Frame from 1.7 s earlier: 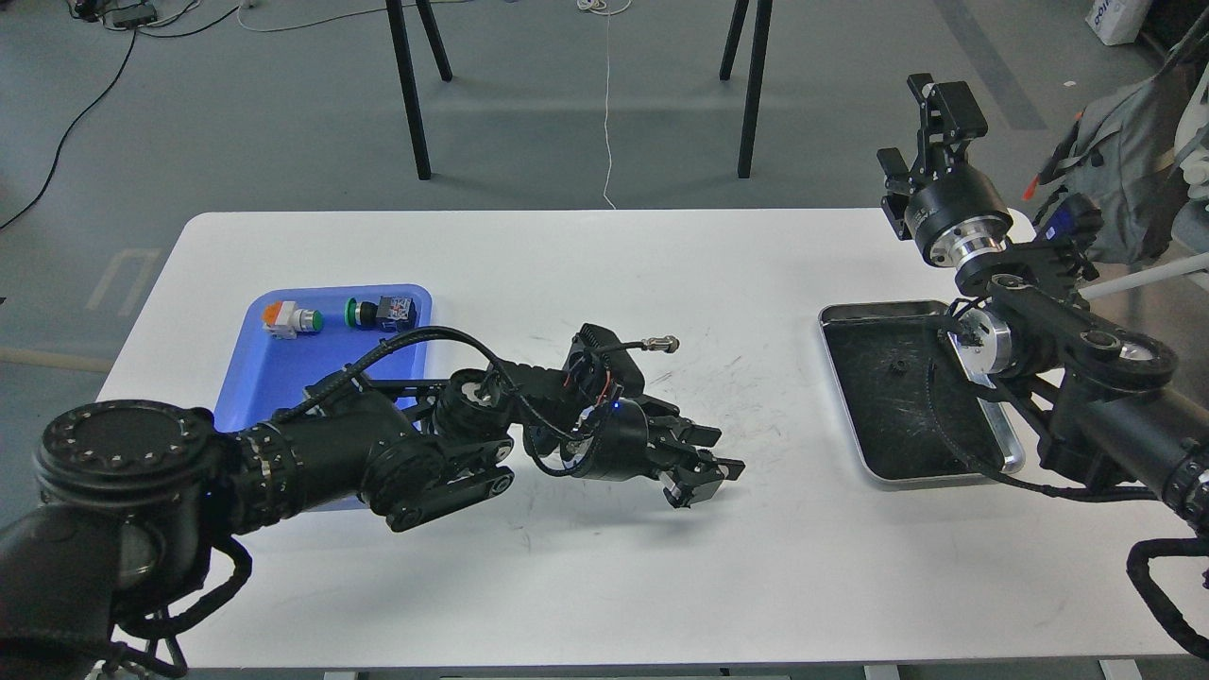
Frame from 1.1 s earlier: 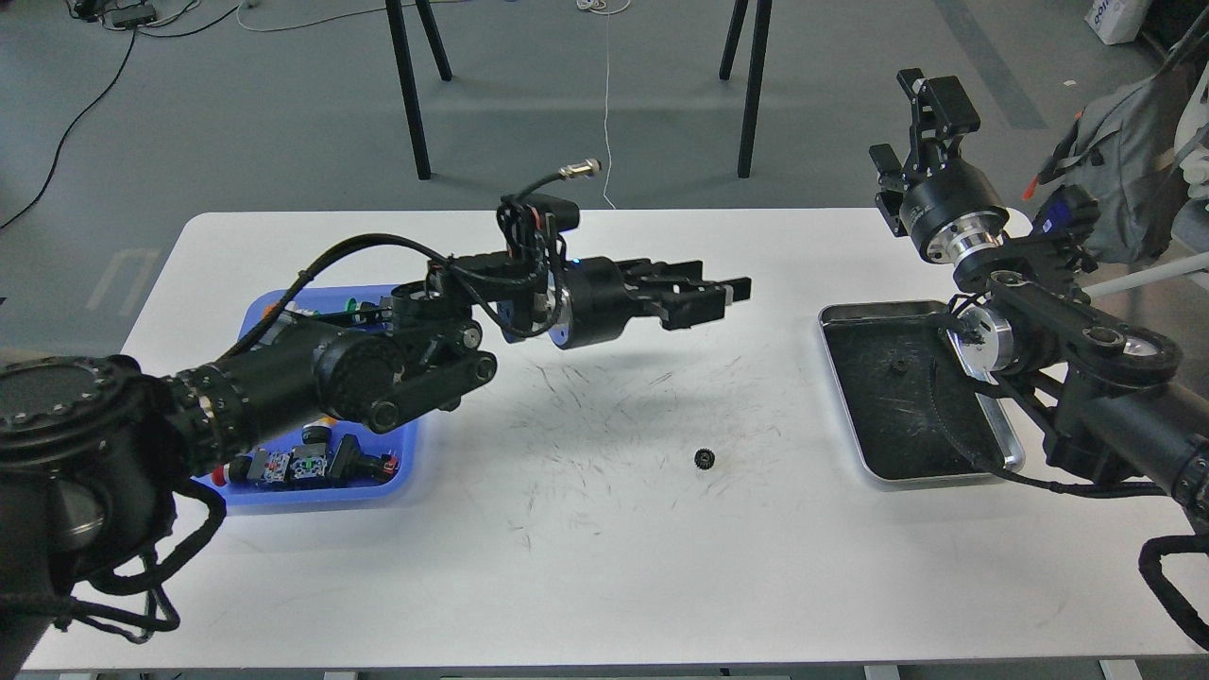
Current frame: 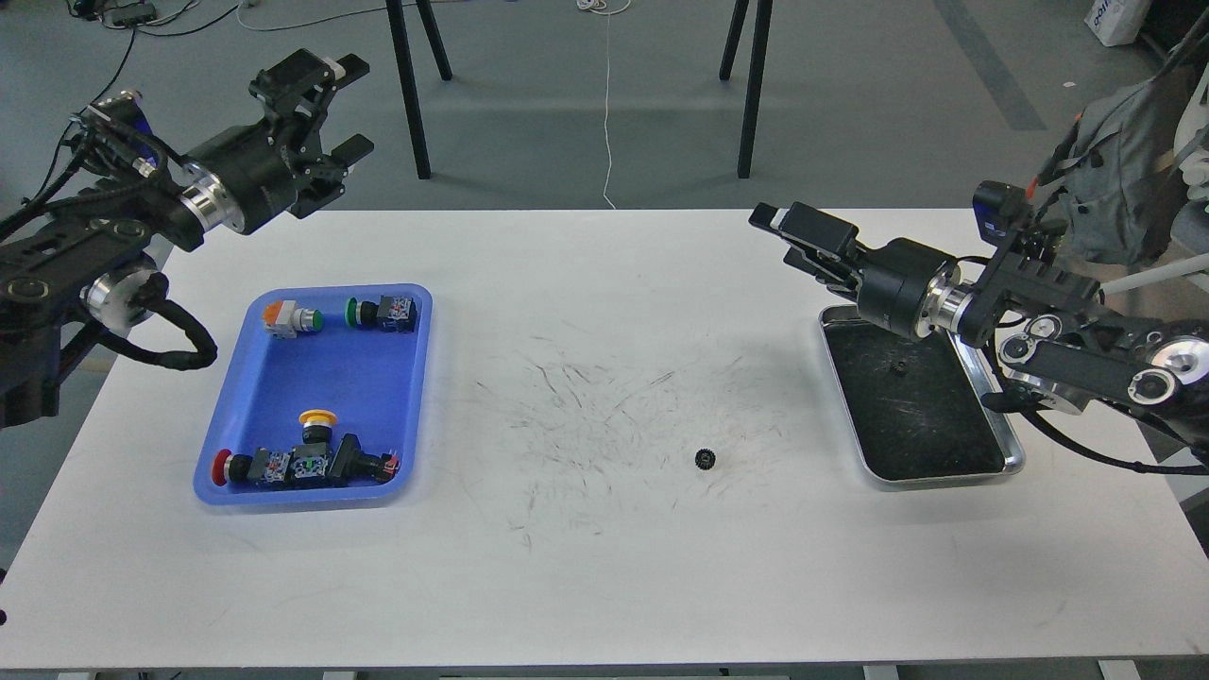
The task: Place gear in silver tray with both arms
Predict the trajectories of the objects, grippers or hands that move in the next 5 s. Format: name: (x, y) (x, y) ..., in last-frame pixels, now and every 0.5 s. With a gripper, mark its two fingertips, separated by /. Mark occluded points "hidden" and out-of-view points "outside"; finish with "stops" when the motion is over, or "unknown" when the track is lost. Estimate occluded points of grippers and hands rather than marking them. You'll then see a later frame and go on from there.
small black gear: (705, 459) (705, 459) (705, 459) (705, 459) (705, 459) (705, 459) (710, 448) (744, 406) (777, 364) (871, 362) (941, 408)
robot's left gripper: (346, 63)/(355, 137) (314, 51)/(347, 132) (305, 57)/(342, 137) (300, 51)/(341, 131) (294, 53)/(336, 133) (287, 62)/(328, 141) (284, 67)/(326, 145) (284, 69)/(325, 147) (290, 79)/(329, 156) (301, 90)/(339, 165) (310, 92)/(347, 167)
robot's right gripper: (746, 231)/(780, 263) (690, 373)/(737, 353) (692, 453)/(728, 404) (698, 481)/(720, 425) (695, 484)/(710, 435) (703, 475)/(714, 440) (703, 461)/(711, 440) (708, 441)/(708, 440) (727, 391)/(728, 389) (876, 359)/(878, 358) (939, 410)/(941, 408)

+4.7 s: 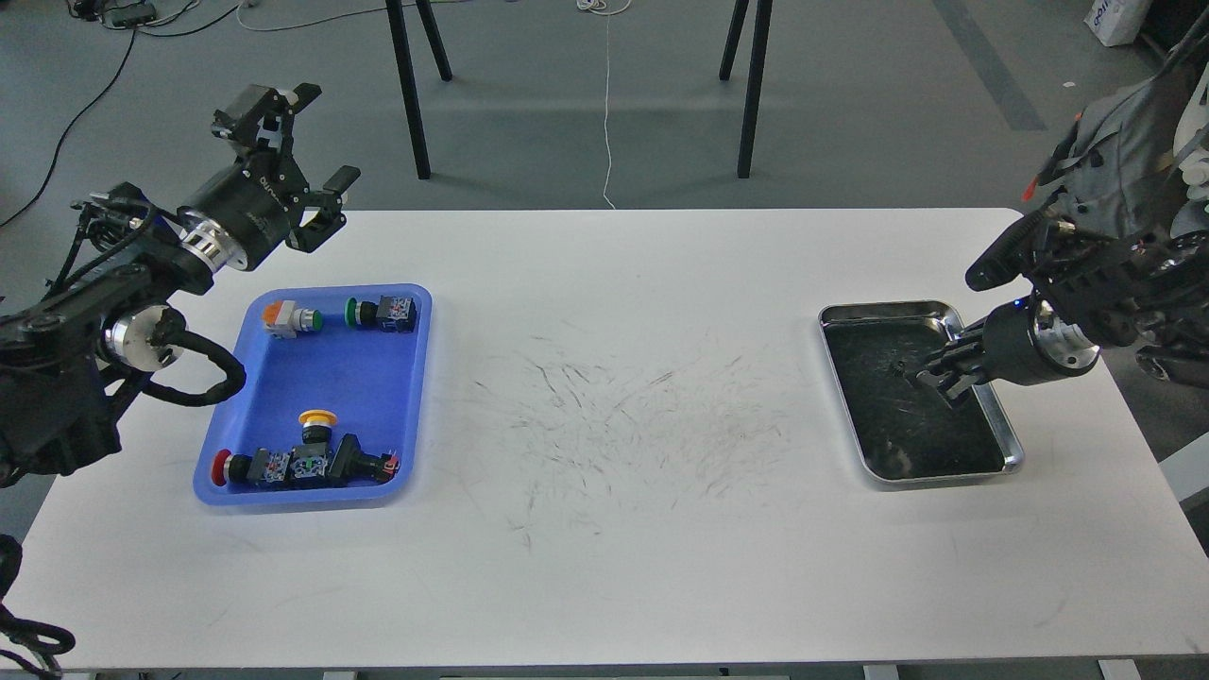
small black gear: (929, 374) (939, 417) (925, 427) (909, 431) stops
robot's left gripper: (310, 93)/(347, 167) (310, 93)/(347, 168) (311, 95)/(348, 169) (311, 95)/(348, 169) (300, 54)/(346, 132) (340, 69)/(382, 147) (360, 80)/(395, 160) (358, 71)/(397, 152) (340, 54)/(390, 133) (335, 83)/(381, 160) (334, 83)/(381, 159)
robot's right gripper: (921, 378)/(923, 376) (934, 418)/(937, 414) (912, 429)/(939, 402) (840, 368)/(886, 339) (767, 75)/(792, 126) (902, 50)/(876, 125) (875, 110)/(840, 185) (886, 85)/(840, 158) (891, 82)/(837, 153) (886, 99)/(835, 168) (886, 103)/(835, 172)

